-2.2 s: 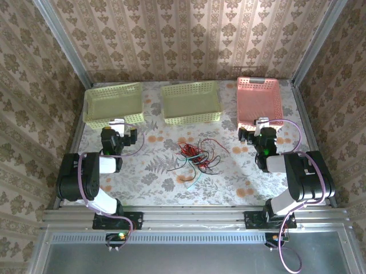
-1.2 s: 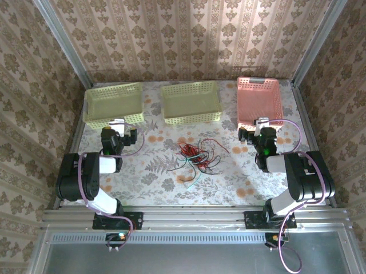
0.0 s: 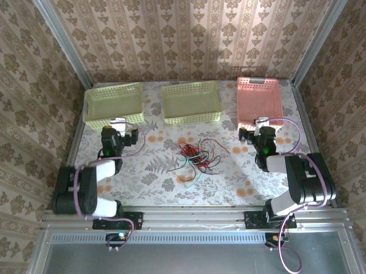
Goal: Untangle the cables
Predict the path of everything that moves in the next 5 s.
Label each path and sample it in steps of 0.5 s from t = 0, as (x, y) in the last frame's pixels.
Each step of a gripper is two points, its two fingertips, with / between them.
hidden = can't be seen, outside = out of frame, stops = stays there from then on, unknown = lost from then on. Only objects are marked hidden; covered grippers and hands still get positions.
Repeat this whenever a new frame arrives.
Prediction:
short black cable: (204, 154) (204, 154) (204, 154) (204, 154) (203, 155) (203, 155) (202, 155) (200, 152) (196, 143) (193, 122) (188, 93)
teal cable: (193, 166) (193, 166) (193, 166) (193, 166) (193, 166) (193, 166) (192, 166) (194, 166) (202, 167) stops
robot's left gripper: (113, 126)/(133, 127) (81, 110)/(107, 105) (122, 138)/(139, 132) (146, 163)/(159, 156) (145, 154)/(159, 148) (143, 152)/(157, 145) (146, 159)/(160, 151) (148, 159)/(162, 151) (148, 154)/(161, 146) (147, 153)/(161, 146) (149, 148)/(162, 141)
robot's right gripper: (245, 127)/(265, 127) (254, 100)/(269, 105) (221, 148)/(229, 147) (198, 158)/(207, 156) (197, 157)/(198, 157) (194, 144)/(196, 144) (196, 155)/(207, 152) (200, 154)/(200, 154) (197, 128)/(197, 128) (194, 112)/(194, 112) (201, 67)/(202, 67)

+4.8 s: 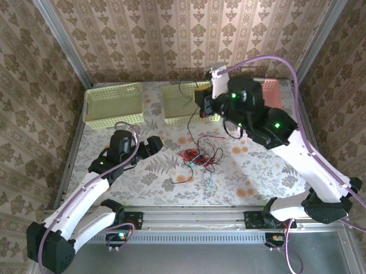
short black cable: (191, 110) (185, 74) (216, 68) (231, 86) (247, 104) (257, 115) stops
teal cable: (201, 165) (201, 165) (201, 165) (201, 165) (201, 165) (201, 165) (201, 165) (201, 165) (200, 164) (198, 163) (191, 158)
red cable bundle: (198, 155) (198, 155) (198, 155) (198, 155) (198, 155) (198, 155) (198, 155) (198, 155) (195, 156) (192, 156) (188, 150)
long black cable: (197, 163) (197, 163) (197, 163) (197, 163) (197, 163) (197, 163) (197, 163) (197, 163) (194, 162) (190, 162) (184, 155)
thin black cable: (200, 159) (200, 159) (200, 159) (200, 159) (200, 159) (200, 159) (200, 159) (200, 159) (196, 159) (193, 159) (188, 152)
robot's left gripper: (147, 149)/(161, 142) (148, 148)/(162, 142) (144, 150)/(158, 144) (144, 153)/(158, 147) (145, 154)/(160, 148) (153, 153)/(167, 147) (167, 156)/(180, 153) (176, 154)/(187, 152) (182, 155)/(187, 154) (179, 149)/(180, 149) (173, 131)/(173, 131)
robot's right gripper: (196, 89)/(197, 89) (196, 63)/(197, 63) (225, 46)/(225, 46) (270, 58)/(271, 58) (268, 97)/(268, 97) (259, 99)/(271, 102) (217, 136)/(227, 135) (201, 149)/(208, 150) (201, 150)/(201, 150) (200, 143)/(201, 143) (201, 134)/(203, 134)

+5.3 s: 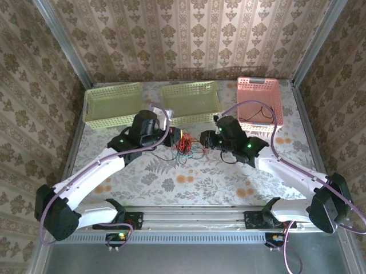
teal cable: (186, 154) (188, 155) (187, 156) (187, 158) (186, 159) (186, 159) (188, 150) (185, 113) (188, 94) (191, 96) (194, 104)
red cable bundle: (186, 146) (187, 147) (181, 153) (181, 153) (181, 153) (180, 154) (181, 152) (183, 149) stops
long black cable: (181, 151) (183, 152) (177, 159) (177, 159) (177, 159) (177, 159) (180, 158) (183, 154) stops
thin black cable: (185, 147) (185, 148) (179, 154) (179, 154) (179, 154) (178, 154) (178, 153) (179, 151) stops
robot's left gripper: (180, 132)/(181, 132) (181, 135)/(182, 135) (158, 145)/(172, 147) (159, 153)/(172, 153) (159, 157)/(172, 157) (158, 162)/(170, 161) (159, 162)/(165, 162) (159, 163)/(163, 163) (147, 157)/(159, 155) (137, 160)/(155, 156) (138, 163)/(157, 159)
robot's right gripper: (202, 136)/(205, 136) (205, 137)/(210, 137) (201, 141)/(208, 141) (193, 149)/(195, 149) (192, 141)/(194, 141) (192, 151)/(193, 151) (189, 136)/(189, 136) (193, 90)/(194, 90) (196, 74)/(196, 74) (195, 77)/(195, 77) (195, 95)/(202, 95)

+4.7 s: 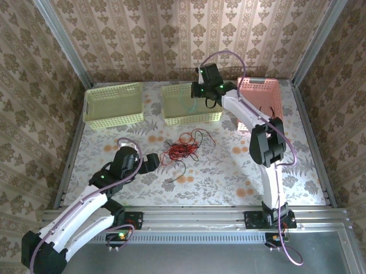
teal cable: (192, 99) (196, 106) (204, 107) stops
red cable bundle: (184, 148) (184, 148) (184, 148) (184, 148) (187, 147) (196, 146) (182, 157) stops
long black cable: (184, 153) (184, 153) (184, 153) (184, 153) (187, 152) (194, 152) (182, 162) (180, 164) (181, 165) (179, 166) (176, 162)
thin black cable: (180, 150) (180, 150) (180, 150) (180, 150) (185, 148) (195, 148) (181, 158) (178, 160) (178, 160) (177, 160) (175, 157)
robot's left gripper: (137, 161)/(155, 157) (142, 162)/(159, 158) (161, 152)/(171, 151) (170, 153)/(171, 152) (168, 150)/(168, 150) (160, 149)/(171, 149) (159, 148)/(172, 148) (170, 149)/(182, 151) (174, 155)/(182, 158) (176, 157)/(176, 158) (174, 152)/(174, 152)
robot's right gripper: (195, 88)/(195, 88) (199, 95)/(207, 95) (204, 143)/(213, 143) (194, 149)/(198, 149) (198, 141)/(198, 141) (200, 132)/(200, 132) (187, 137)/(193, 136) (195, 141)/(202, 140) (197, 146)/(204, 146) (194, 146)/(200, 146) (190, 149)/(190, 149)

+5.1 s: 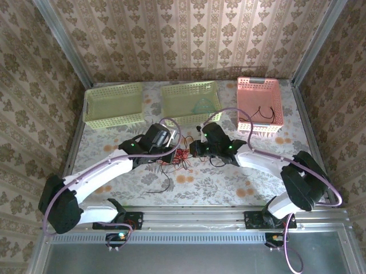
red cable bundle: (180, 156) (184, 148) (194, 150) (191, 154) (174, 158) (171, 160) (175, 161) (195, 159) (205, 158) stops
long black cable: (176, 162) (182, 156) (192, 154) (188, 152) (178, 160) (177, 162) (180, 160) (193, 155) (202, 156) stops
thin black cable: (174, 157) (176, 154) (170, 155) (163, 150) (156, 146) (161, 145) (160, 148) (163, 159) (167, 166) stops
robot's left gripper: (173, 151)/(173, 151) (168, 146)/(169, 147) (155, 149)/(156, 149) (138, 142)/(138, 142) (139, 131)/(139, 131) (154, 135)/(155, 135) (151, 137)/(151, 137) (145, 138)/(145, 138) (159, 153)/(171, 151) (164, 158)/(167, 158) (161, 150)/(167, 149)
robot's right gripper: (191, 147)/(192, 147) (218, 140)/(218, 140) (239, 137)/(240, 137) (254, 131)/(254, 131) (235, 139)/(238, 140) (172, 153)/(180, 147) (171, 152)/(171, 152) (212, 145)/(212, 144) (215, 142)/(216, 142) stops

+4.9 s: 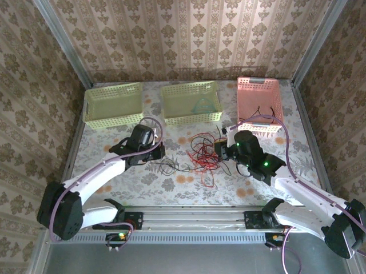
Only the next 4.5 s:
thin black cable: (167, 167) (168, 167) (166, 167) (167, 159) (155, 137) (149, 121) (153, 112) (157, 109) (158, 113) (167, 116)
robot's left gripper: (164, 151)/(164, 151) (162, 159)/(174, 160) (164, 166)/(173, 167) (165, 156)/(165, 156) (141, 124)/(142, 124) (121, 96)/(121, 96) (144, 107)/(144, 107) (147, 110)/(147, 110) (148, 112)/(148, 112) (143, 116)/(144, 116)
robot's right gripper: (216, 142)/(216, 142) (217, 143)/(217, 143) (217, 144)/(217, 144) (217, 144)/(218, 144) (220, 145)/(221, 145) (219, 149)/(219, 148) (207, 126)/(218, 122) (180, 131)/(190, 122) (169, 122)/(169, 122) (191, 119)/(191, 118)

